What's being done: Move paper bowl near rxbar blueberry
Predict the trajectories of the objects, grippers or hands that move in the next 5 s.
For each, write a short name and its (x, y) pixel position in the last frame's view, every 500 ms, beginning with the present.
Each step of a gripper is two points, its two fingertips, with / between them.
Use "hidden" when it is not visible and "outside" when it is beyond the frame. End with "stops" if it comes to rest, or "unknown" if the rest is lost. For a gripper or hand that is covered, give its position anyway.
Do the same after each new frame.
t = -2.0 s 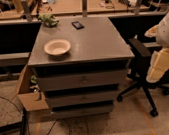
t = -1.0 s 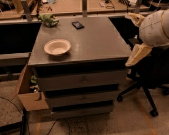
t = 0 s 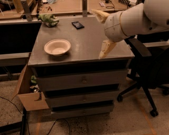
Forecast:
white paper bowl: (57, 47) (57, 47) (57, 47) (57, 47) (57, 47) (56, 47) (55, 46) (53, 45) (52, 46) (51, 44) (50, 43)
robot gripper: (90, 12)/(100, 58) (84, 18)/(92, 55) (77, 24)/(84, 51) (72, 29)/(77, 49) (67, 32)/(72, 50) (63, 35)/(66, 50) (60, 40)/(62, 50) (58, 43)/(59, 50) (54, 40)/(59, 54) (54, 43)/(57, 52) (55, 46)/(55, 49)

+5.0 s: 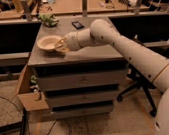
white paper bowl: (50, 43) (56, 35) (69, 29) (77, 25) (79, 26) (85, 23) (89, 21) (91, 20) (92, 19) (92, 20) (92, 21)
robot gripper: (55, 46)/(55, 49) (60, 39)/(61, 43) (72, 34)/(72, 38) (79, 30)/(79, 34) (80, 30)/(81, 34) (86, 27)/(86, 30) (90, 24)/(90, 28) (92, 23)/(92, 26) (93, 22)/(93, 25) (93, 22)/(93, 26) (92, 23)/(92, 27)

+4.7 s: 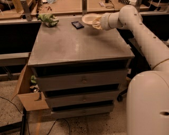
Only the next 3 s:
white paper bowl: (92, 20) (91, 22) (91, 26) stops
robot gripper: (92, 22)/(92, 26) (92, 22)/(92, 28) (91, 19)/(91, 33) (93, 10)/(93, 36) (94, 11)/(93, 34) (98, 12)/(98, 26) (112, 2)/(113, 6)

